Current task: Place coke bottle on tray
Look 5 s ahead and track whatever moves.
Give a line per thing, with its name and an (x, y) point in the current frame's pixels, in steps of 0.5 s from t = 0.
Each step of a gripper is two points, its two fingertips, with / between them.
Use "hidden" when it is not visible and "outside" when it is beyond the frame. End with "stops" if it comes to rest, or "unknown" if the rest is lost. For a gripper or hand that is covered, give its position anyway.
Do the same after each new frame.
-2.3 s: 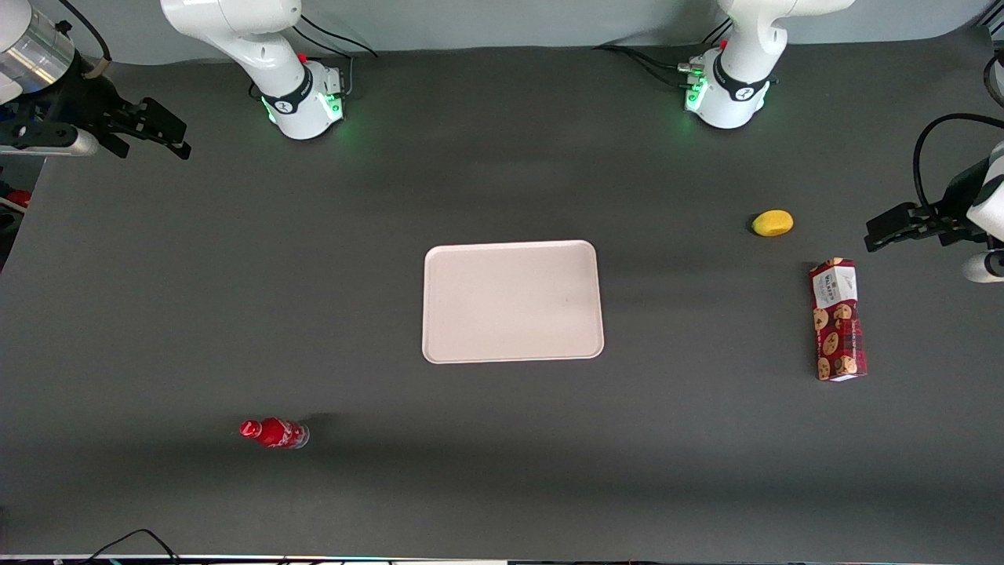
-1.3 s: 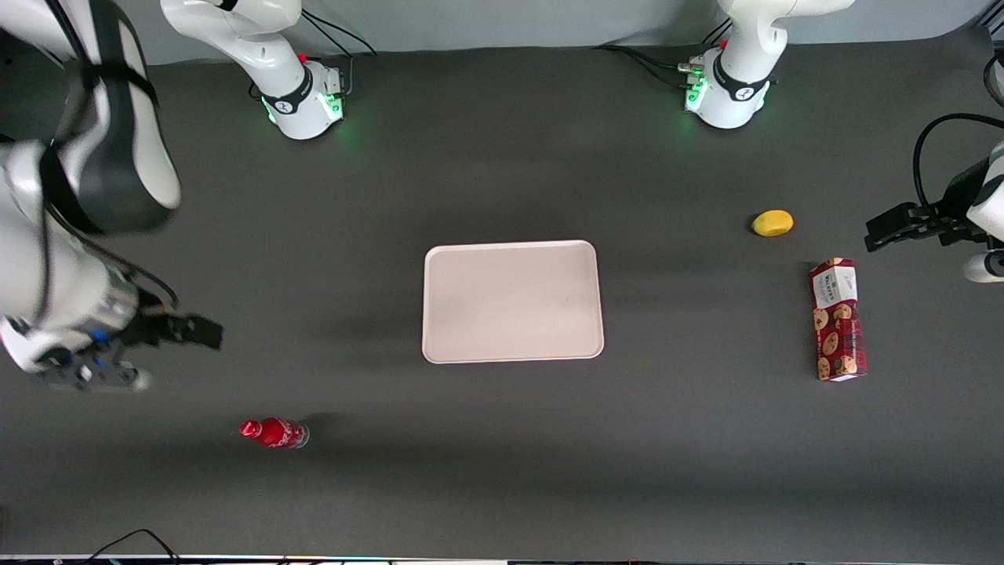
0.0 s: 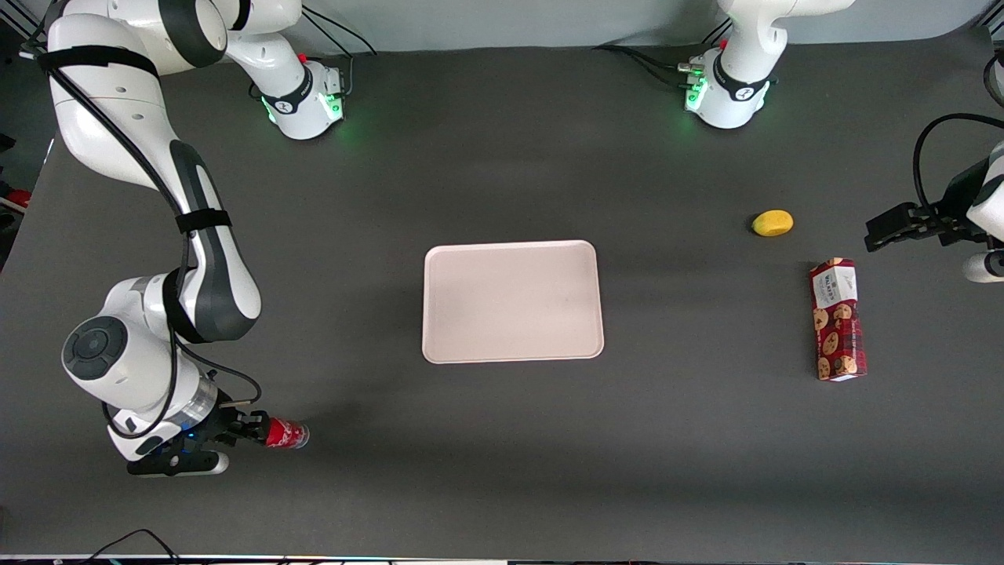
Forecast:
gripper: (235, 442)/(265, 441) (252, 442)/(253, 442) (238, 442)/(266, 441) (226, 438)/(275, 436) (220, 419)/(270, 417) (164, 302)/(220, 301) (152, 158)/(206, 157) (130, 121)/(183, 120) (116, 230)/(173, 231) (193, 389)/(244, 391) (211, 430)/(261, 431)

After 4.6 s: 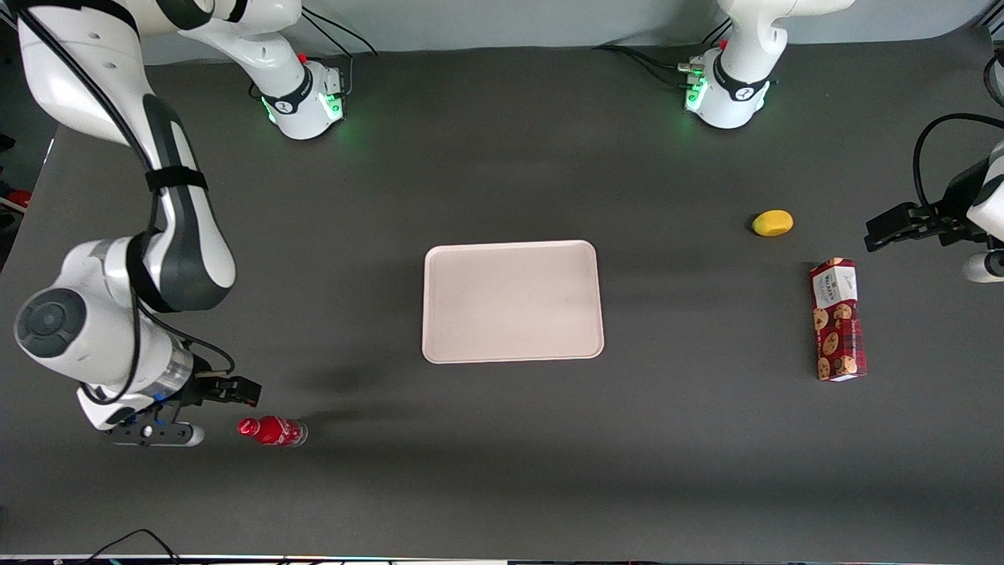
red coke bottle: (274, 430) (274, 430) (274, 430) (274, 430) (266, 416) (258, 401) (242, 315) (354, 256) (418, 283) (445, 303) (446, 300)
gripper: (204, 400)/(254, 402) (216, 434)/(265, 434) (225, 438)/(271, 439) (233, 435)/(275, 436) (249, 435)/(265, 436) (234, 413)/(251, 414) (189, 321)/(209, 320) (314, 248)/(334, 251) (411, 293)/(426, 299) (429, 305)/(443, 311) (420, 300)/(450, 314)

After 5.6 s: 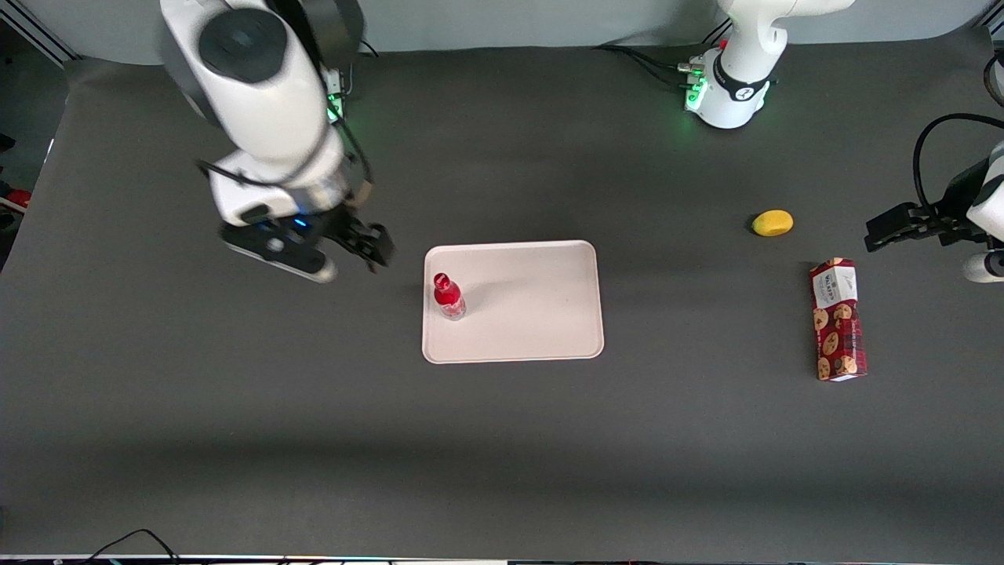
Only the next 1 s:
gripper: (317, 245)/(372, 266) (93, 178)/(160, 189) (73, 180)/(136, 186)

